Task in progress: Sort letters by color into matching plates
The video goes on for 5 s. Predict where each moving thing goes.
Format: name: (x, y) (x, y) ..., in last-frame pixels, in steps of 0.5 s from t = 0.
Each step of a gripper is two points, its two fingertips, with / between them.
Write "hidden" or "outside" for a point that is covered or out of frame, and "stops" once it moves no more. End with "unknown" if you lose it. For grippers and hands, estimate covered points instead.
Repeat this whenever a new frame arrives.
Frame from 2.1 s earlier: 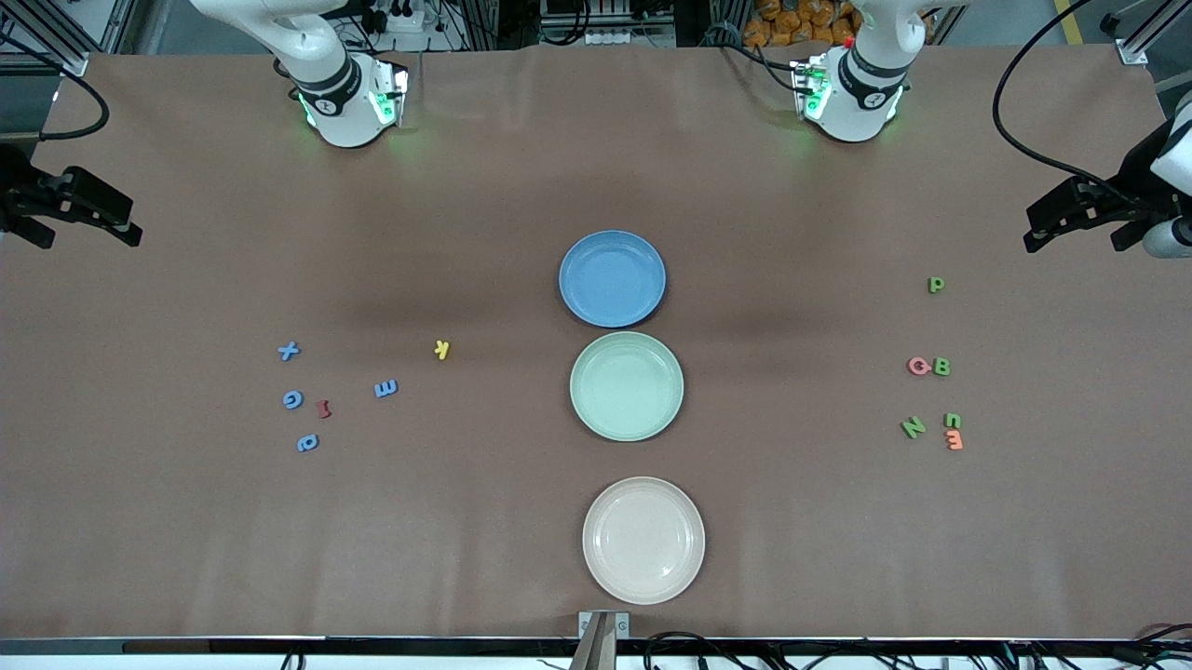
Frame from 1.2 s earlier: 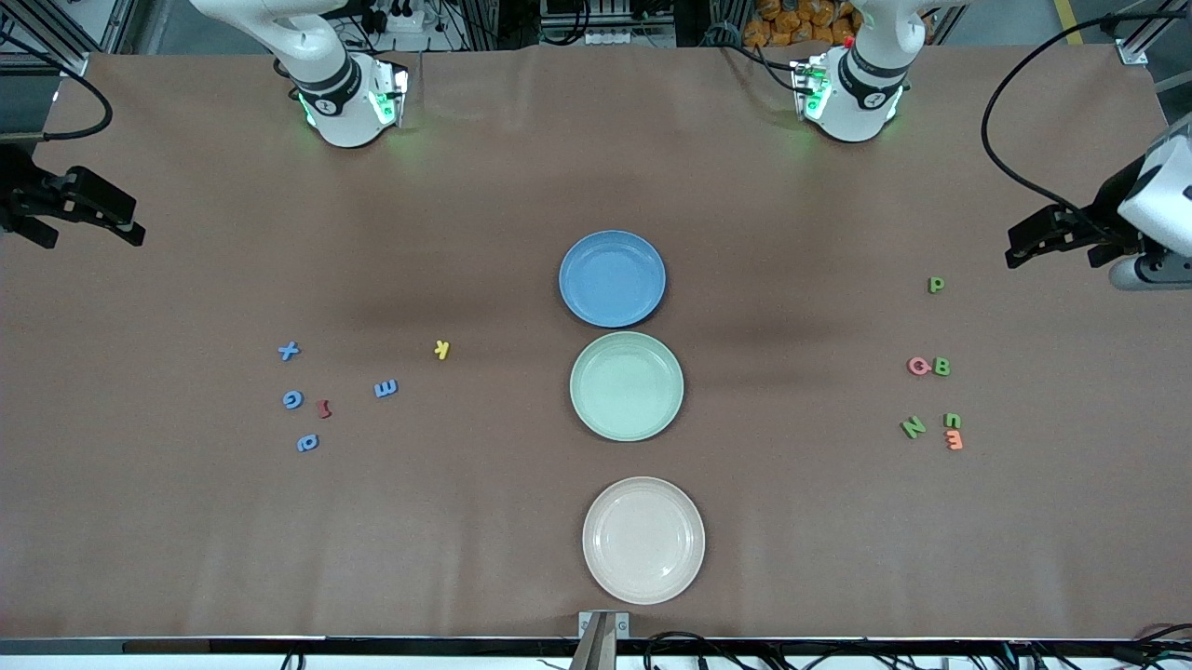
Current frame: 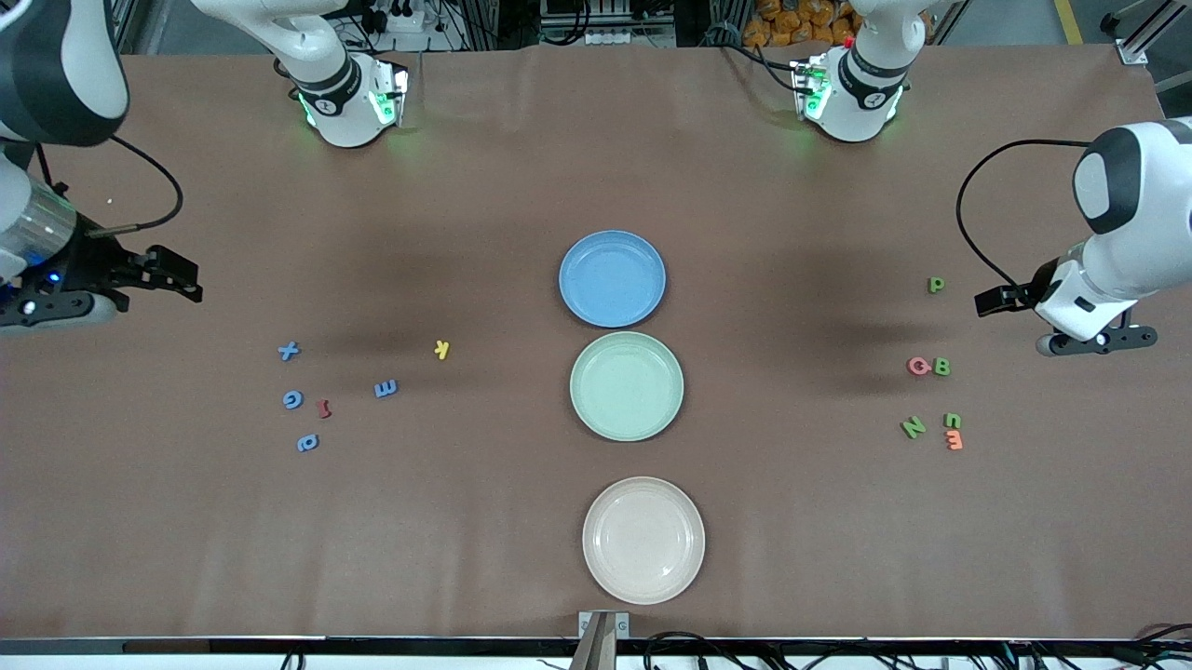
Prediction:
green letter P: (935, 285) (935, 285) hidden (935, 285) (935, 285) (935, 285) (935, 285) (935, 285) (935, 286) (931, 295) (917, 320)
robot's left gripper: (982, 313)/(1041, 306) (954, 301)/(1008, 295) (939, 291)/(989, 286) (936, 285)/(980, 280) (931, 286)/(967, 283) (930, 288)/(963, 286) (928, 287)/(959, 285) (927, 284)/(954, 283) (933, 284)/(946, 283) (928, 291)/(941, 291) (908, 322)/(922, 323)
robot's right gripper: (131, 305)/(198, 296) (183, 329)/(241, 310) (218, 334)/(269, 310) (239, 344)/(287, 322) (258, 356)/(303, 331) (264, 363)/(307, 337) (260, 365)/(303, 339) (264, 364)/(301, 343) (272, 363)/(300, 346) stops

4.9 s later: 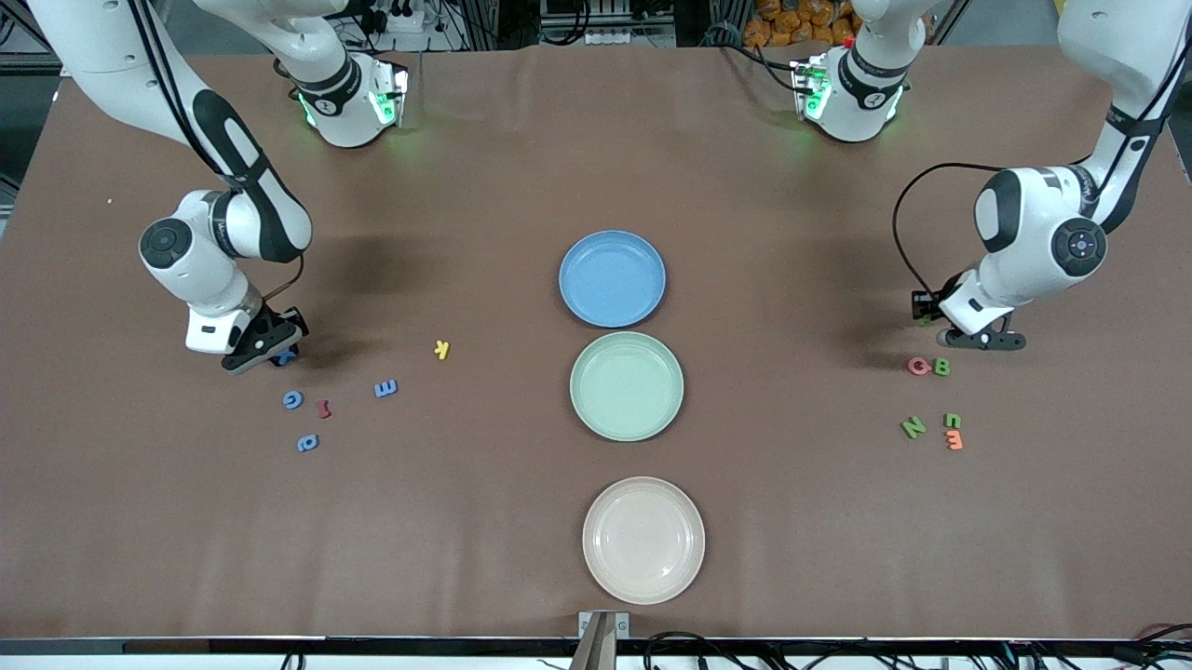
blue letter X: (285, 356) (285, 356) (285, 356) (285, 356) (284, 357) (287, 359) (304, 361) (340, 357) hidden hidden hidden
green letter P: (922, 314) (901, 339) hidden hidden hidden hidden hidden hidden hidden (639, 367) (639, 367)
robot's left gripper: (916, 316)/(929, 317) (891, 344)/(906, 346) (823, 345)/(838, 348) (766, 343)/(781, 346) (722, 350)/(737, 353) (682, 354)/(697, 356) (650, 351)/(665, 353) (638, 356)/(663, 357) (648, 368)/(698, 367) (702, 388)/(755, 386) (744, 398)/(798, 398)
robot's right gripper: (277, 361)/(296, 350) (277, 361)/(295, 351) (277, 361)/(295, 351) (277, 362)/(295, 352) (276, 365)/(293, 356) (277, 365)/(294, 356) (299, 365)/(316, 357) (331, 358)/(348, 352) (403, 344)/(421, 341) (482, 307)/(499, 307) (550, 280)/(568, 279)

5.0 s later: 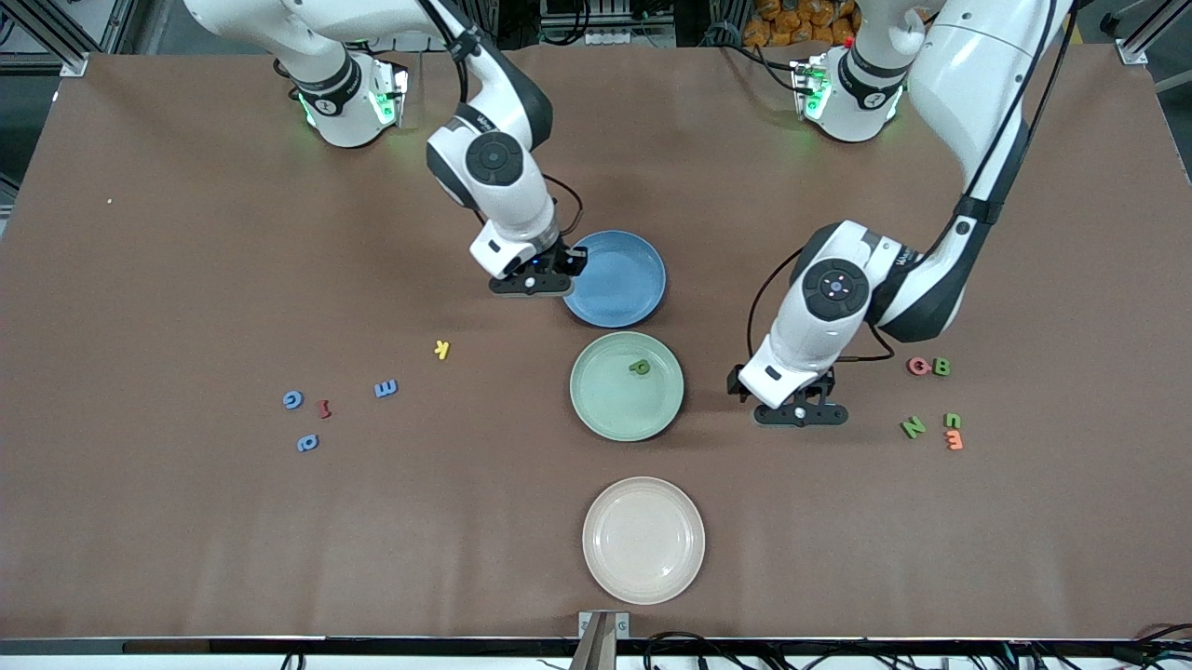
robot's left gripper: (743, 398)/(797, 398) (795, 406)/(850, 410) (840, 407)/(894, 411) (878, 414)/(930, 412) (873, 419)/(921, 406) (874, 419)/(922, 405) (875, 421)/(921, 404) (907, 424)/(950, 402) (909, 439)/(943, 407) (904, 440)/(937, 409) (905, 436)/(930, 413)
robot's right gripper: (548, 280)/(567, 280) (587, 272)/(605, 271) (587, 267)/(624, 266) (552, 282)/(600, 286) (481, 336)/(530, 346) (400, 364)/(436, 397) (356, 367)/(370, 414) (352, 379)/(360, 426) (367, 379)/(374, 424) (376, 375)/(384, 417) (383, 389)/(387, 406)

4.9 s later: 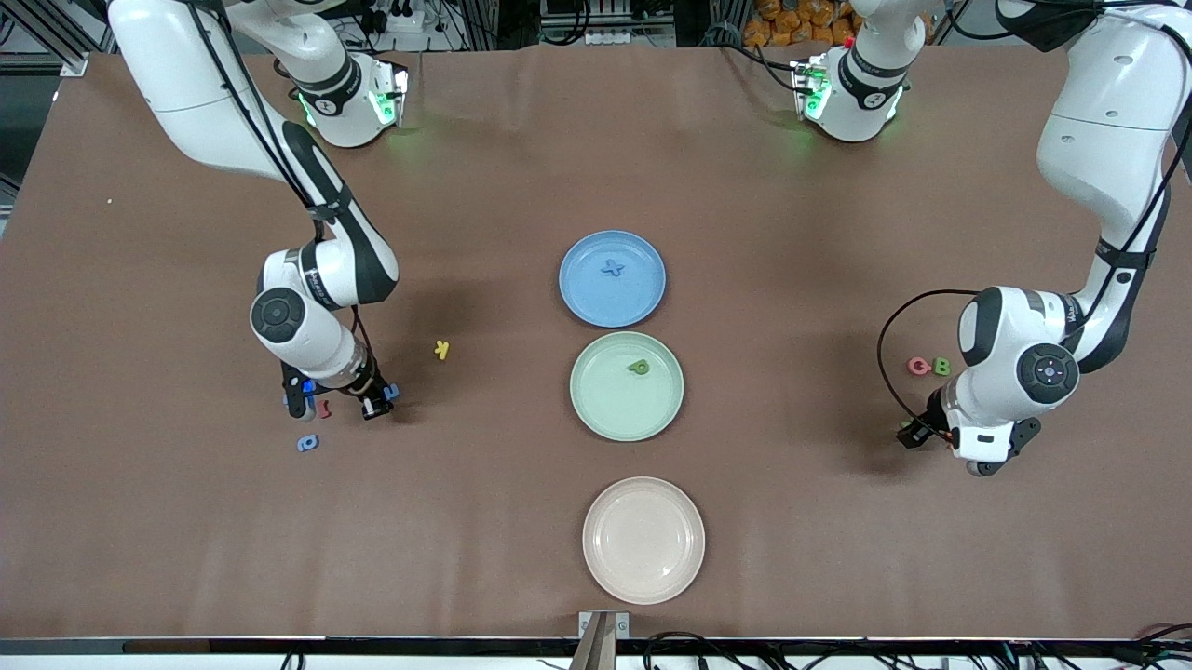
blue letter E: (385, 387) (388, 391) (389, 391) hidden hidden hidden hidden hidden (587, 272) stops
green letter N: (913, 426) (913, 426) hidden hidden hidden hidden hidden hidden hidden (648, 398) (648, 398)
robot's left gripper: (904, 437)/(931, 412) (905, 435)/(927, 415) (907, 432)/(920, 421) (877, 431)/(891, 422) (854, 430)/(869, 421) (797, 420)/(813, 413) (740, 403)/(756, 397) (691, 399)/(707, 394) (654, 392)/(670, 387) (652, 397)/(671, 392) (658, 417)/(703, 404)
robot's right gripper: (382, 387)/(387, 407) (383, 391)/(388, 404) (385, 391)/(392, 402) (414, 376)/(425, 384) (479, 344)/(493, 348) (547, 301)/(562, 301) (591, 263)/(605, 261) (573, 266)/(608, 263) (534, 292)/(583, 291) (482, 327)/(533, 331) (382, 373)/(435, 383)

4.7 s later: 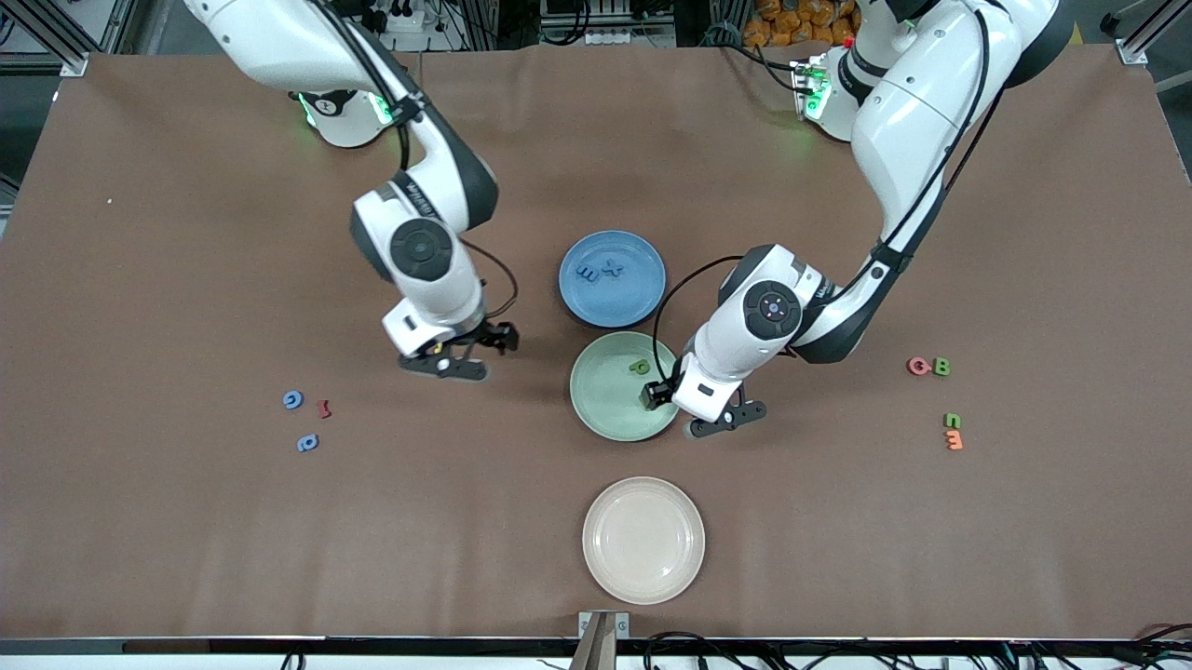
robot's left gripper: (651, 405)/(682, 397) (687, 427)/(734, 415) (818, 435)/(867, 433) (885, 424)/(936, 430) (911, 417)/(963, 425) (916, 415)/(967, 423) (926, 416)/(975, 423) (930, 418)/(967, 424) (940, 423)/(954, 426) (919, 431)/(933, 434) (872, 432)/(887, 435)
robot's right gripper: (445, 343)/(497, 351) (339, 388)/(391, 401) (261, 398)/(308, 422) (238, 394)/(274, 428) (257, 390)/(288, 423) (256, 384)/(285, 417) (264, 385)/(292, 417) (274, 387)/(297, 413) (281, 391)/(299, 412) (285, 397)/(295, 409) (292, 400)/(305, 410)

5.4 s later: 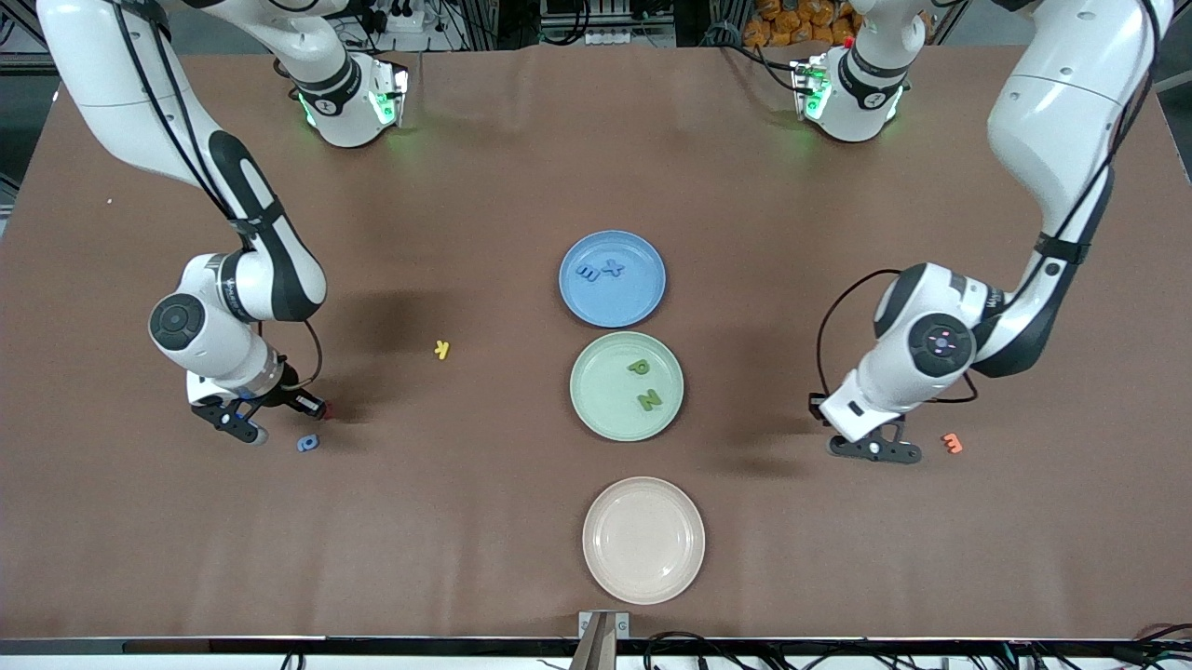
robot's left gripper: (826, 422)/(841, 424) (751, 401)/(766, 401) (680, 380)/(694, 378) (647, 381)/(674, 376) (669, 410)/(719, 397) (758, 431)/(810, 416) (846, 431)/(900, 425) (879, 425)/(935, 427) (922, 402)/(977, 412) (947, 358)/(999, 369) (937, 353)/(986, 367)
robot's right gripper: (306, 406)/(320, 414) (348, 401)/(363, 407) (403, 379)/(421, 380) (461, 356)/(480, 354) (523, 311)/(540, 305) (559, 289)/(576, 281) (588, 274)/(605, 265) (571, 283)/(614, 261) (533, 302)/(580, 285) (445, 346)/(499, 337) (346, 387)/(404, 387)

